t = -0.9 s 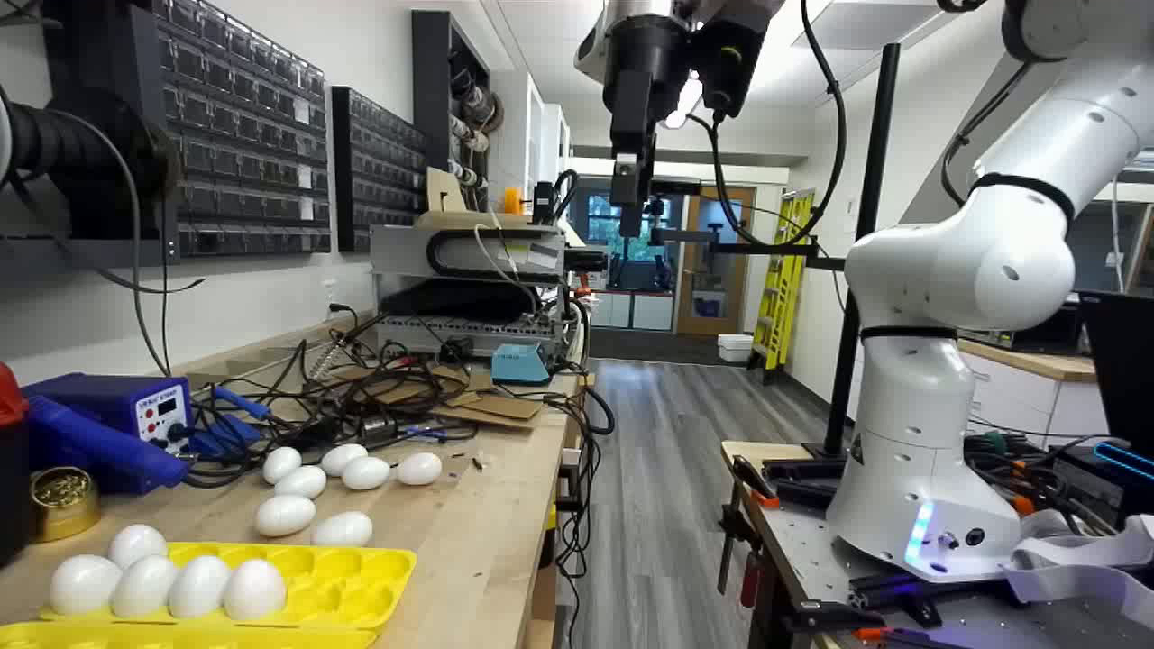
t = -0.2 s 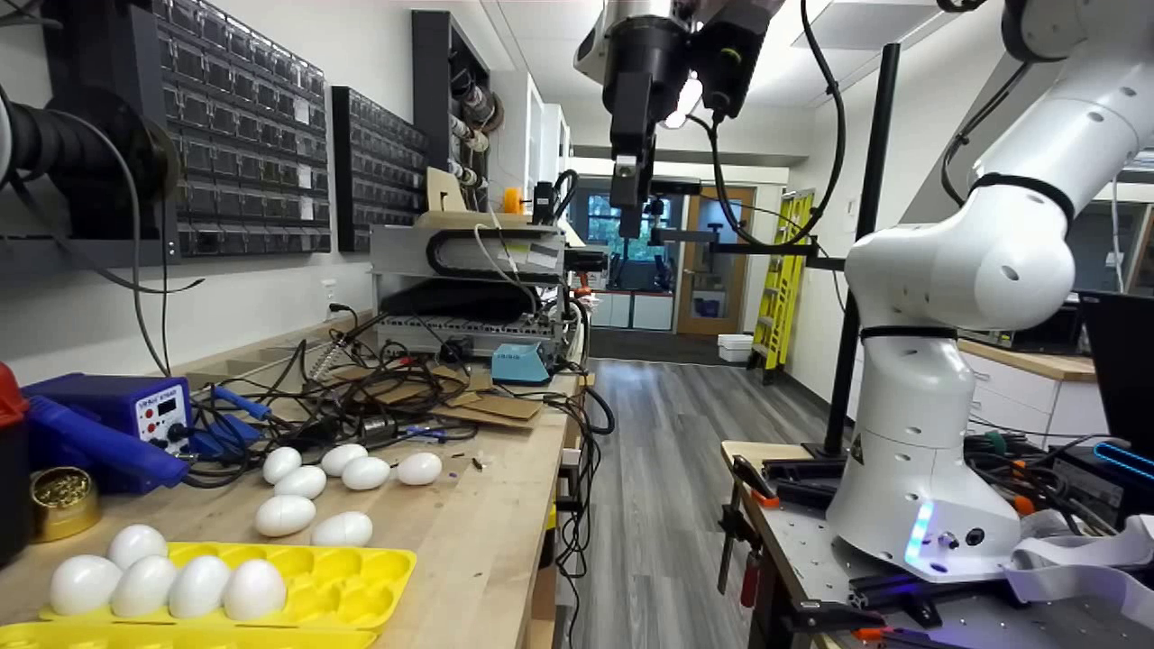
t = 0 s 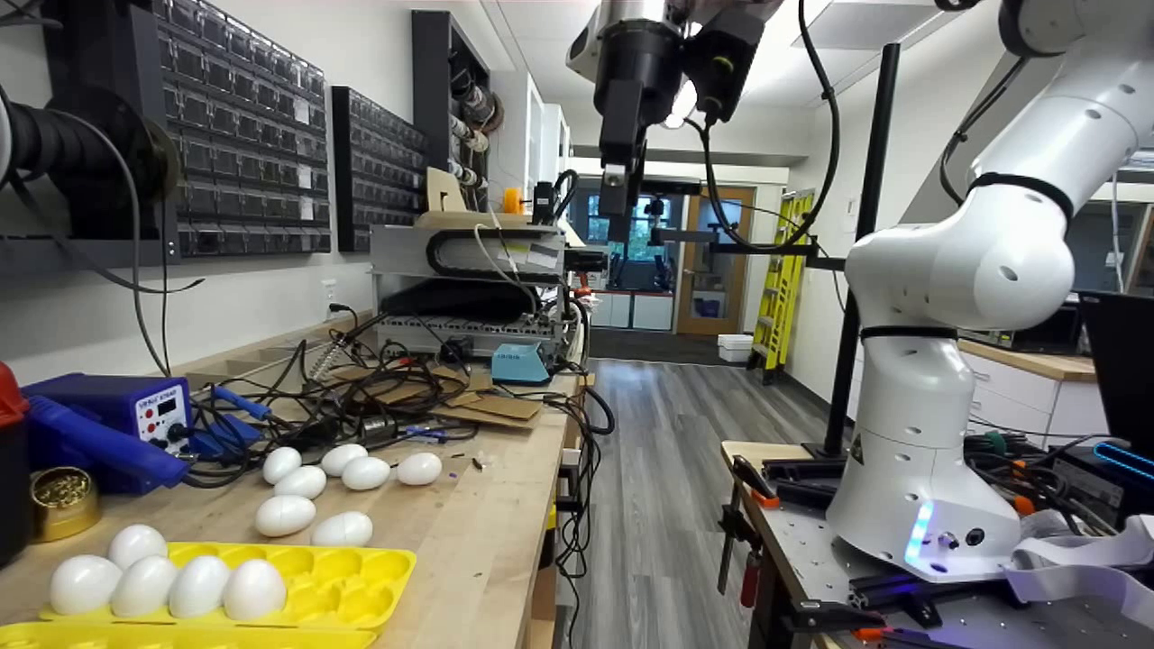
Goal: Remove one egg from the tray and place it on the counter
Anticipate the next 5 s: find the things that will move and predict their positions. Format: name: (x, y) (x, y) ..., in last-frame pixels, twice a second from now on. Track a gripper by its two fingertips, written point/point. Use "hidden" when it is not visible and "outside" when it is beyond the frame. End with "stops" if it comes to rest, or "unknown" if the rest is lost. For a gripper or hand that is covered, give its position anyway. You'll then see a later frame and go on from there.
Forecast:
gripper: (614, 240)/(607, 217) (537, 278)/(522, 274) (464, 335)/(447, 354) (420, 361)/(396, 390) (419, 361)/(394, 391) (382, 396)/(353, 435) (306, 446)/(265, 498) (268, 488)/(220, 550) (275, 508)/(229, 573) (284, 525)/(241, 593) (289, 555)/(248, 628)

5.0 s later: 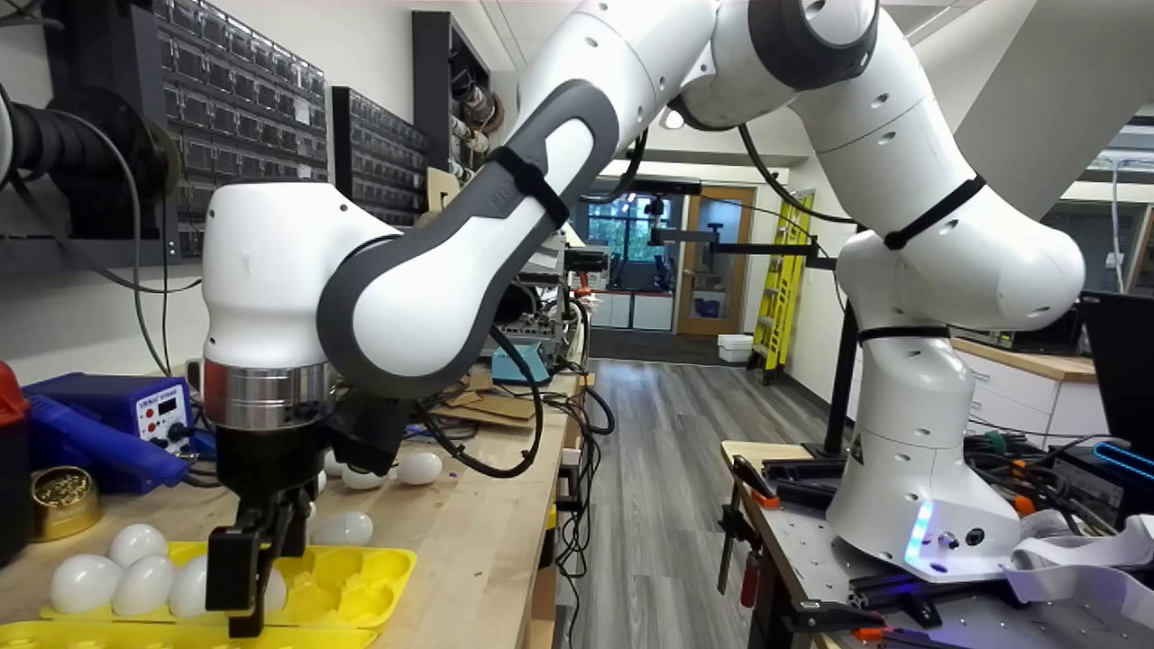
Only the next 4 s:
white egg: (254, 591) (254, 591) (249, 581) (236, 522) (268, 461) (331, 452) (372, 478) (374, 490) (353, 489)
gripper: (289, 555)/(248, 628) (271, 541)/(227, 608) (256, 560)/(232, 595) (223, 497)/(196, 527) (262, 432)/(242, 456) (333, 427)/(319, 451) (368, 454)/(357, 479) (384, 471)/(371, 502) (381, 417)/(355, 466)

